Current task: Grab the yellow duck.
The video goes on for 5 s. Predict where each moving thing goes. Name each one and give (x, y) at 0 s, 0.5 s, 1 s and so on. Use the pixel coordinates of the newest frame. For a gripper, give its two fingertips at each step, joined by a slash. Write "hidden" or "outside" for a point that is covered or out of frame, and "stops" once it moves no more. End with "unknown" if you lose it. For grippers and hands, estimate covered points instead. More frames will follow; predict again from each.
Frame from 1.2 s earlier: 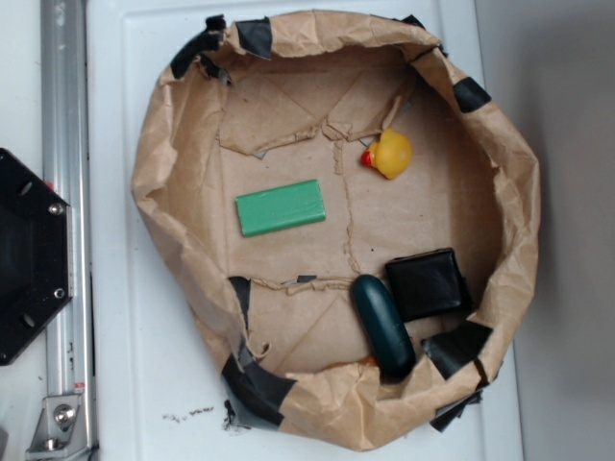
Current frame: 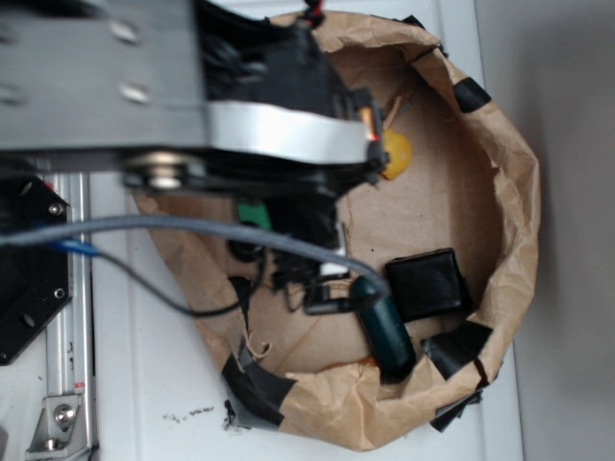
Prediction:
yellow rubber duck: (388, 154) (388, 154) (388, 154) (388, 154) (388, 154) (388, 154) (388, 154) (397, 154) (406, 154) (406, 160) (407, 160)
black robot gripper: (327, 267)/(303, 82) (350, 219)/(332, 62) (373, 171)/(360, 43) (357, 179)/(340, 54) (341, 187)/(319, 64) (337, 192)/(310, 71) (376, 180)/(346, 65) (410, 179)/(380, 71) (412, 210)/(394, 95) (374, 261)/(370, 132) (384, 237)/(368, 118)

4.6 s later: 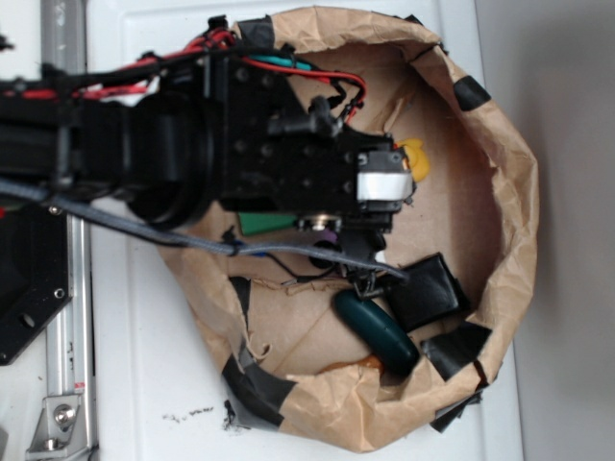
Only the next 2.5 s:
yellow rubber duck: (406, 160) (407, 160) (407, 160) hidden hidden (340, 157)
black robot gripper: (367, 269)/(363, 139) (388, 229)/(369, 113) (397, 222)/(378, 108) (417, 208)/(394, 112) (390, 198)/(369, 121) (357, 192)/(341, 130)

